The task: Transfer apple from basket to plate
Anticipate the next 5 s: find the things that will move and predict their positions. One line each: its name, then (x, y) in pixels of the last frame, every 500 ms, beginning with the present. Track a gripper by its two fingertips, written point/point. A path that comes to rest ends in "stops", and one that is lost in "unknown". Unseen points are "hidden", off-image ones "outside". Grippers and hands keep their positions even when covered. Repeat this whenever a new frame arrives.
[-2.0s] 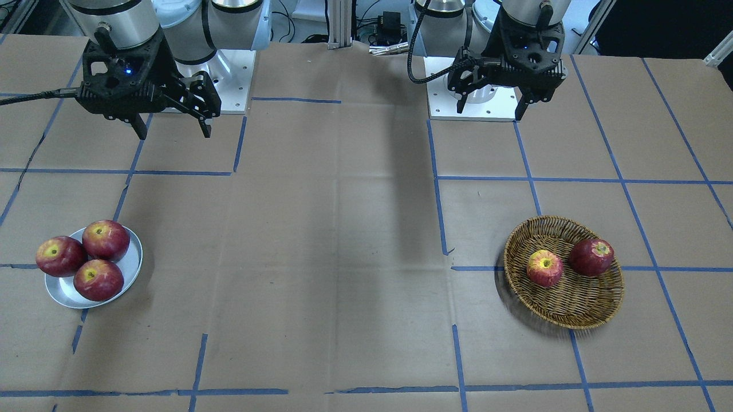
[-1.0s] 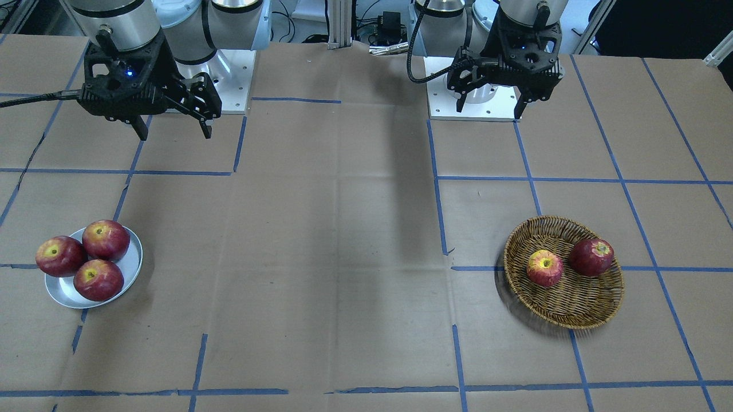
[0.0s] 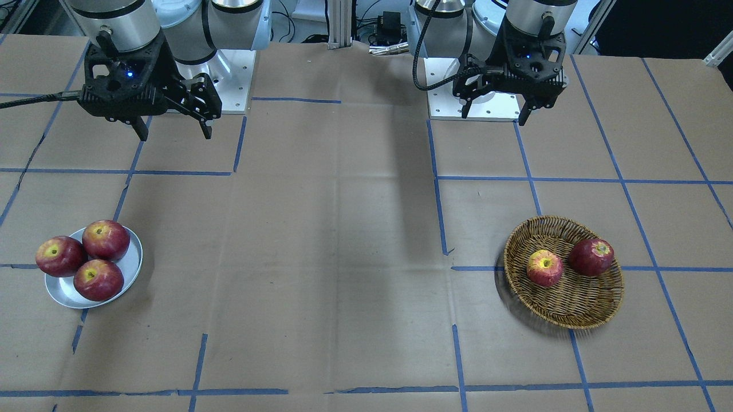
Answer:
red-yellow apple: (544, 268) (544, 268) (544, 268) (544, 268) (544, 268) (544, 268) (547, 270) (550, 274) (554, 277) (492, 280) (415, 283)
robot's left gripper: (518, 124)/(467, 117) (539, 169)/(491, 159) (563, 221)/(516, 212) (570, 255)/(525, 248) (571, 264)/(528, 258) (566, 270)/(525, 265) (562, 275)/(521, 269) (556, 280)/(525, 277) (559, 285)/(535, 283) (496, 281)/(470, 281) (396, 286)/(370, 287)

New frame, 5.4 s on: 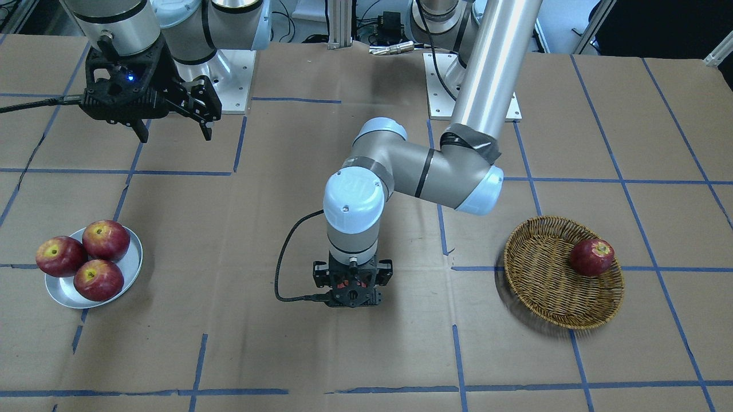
red-yellow apple: (352, 285) (336, 279) (333, 274) (333, 268) (333, 263) (333, 262) (333, 262) (333, 262) (333, 262) (333, 262) hidden
robot's left gripper: (353, 289)/(329, 289) (349, 282)/(325, 282) (349, 277)/(323, 277) (348, 272)/(320, 272) (355, 269)/(313, 268) (386, 241)/(337, 241) (458, 171)/(403, 170) (533, 131)/(477, 126) (545, 143)/(491, 135) (530, 143)/(477, 133) (528, 144)/(475, 133)
robot's right gripper: (207, 137)/(149, 138) (207, 137)/(149, 139) (207, 137)/(149, 139) (207, 137)/(149, 139) (207, 138)/(149, 139) (207, 138)/(149, 140) (205, 138)/(147, 140) (201, 149)/(141, 149) (287, 210)/(229, 208) (347, 252)/(298, 249) (350, 265)/(305, 263)

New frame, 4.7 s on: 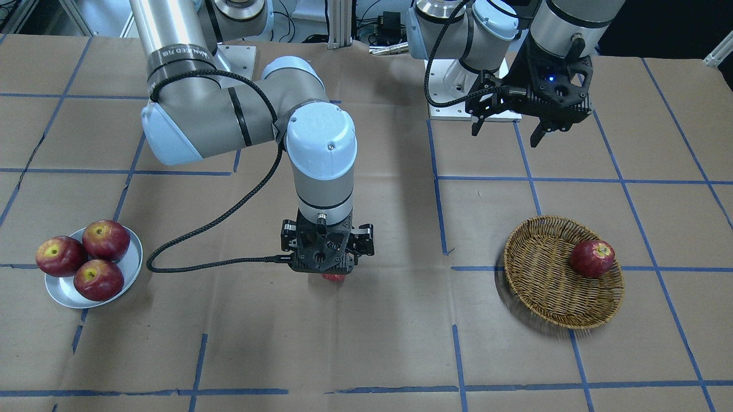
red-yellow apple: (333, 262) hidden hidden hidden hidden (210, 243) (108, 234) (65, 234) (54, 238) (64, 248) (67, 248)
robot's right gripper: (352, 259)/(304, 256) (349, 265)/(305, 263) (349, 267)/(307, 265) (351, 264)/(313, 263) (344, 266)/(318, 265) (274, 246)/(243, 246) (128, 230)/(94, 234) (63, 227)/(30, 234) (78, 237)/(47, 244) (83, 246)/(54, 253) (86, 240)/(38, 251)

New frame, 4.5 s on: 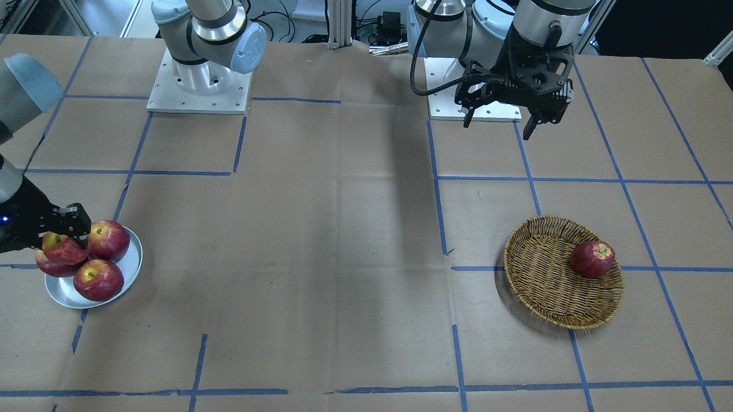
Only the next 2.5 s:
robot's right gripper: (83, 246)/(53, 253) (87, 240)/(36, 251) (102, 222)/(46, 232) (167, 171)/(108, 175) (209, 131)/(152, 131) (211, 125)/(153, 124)

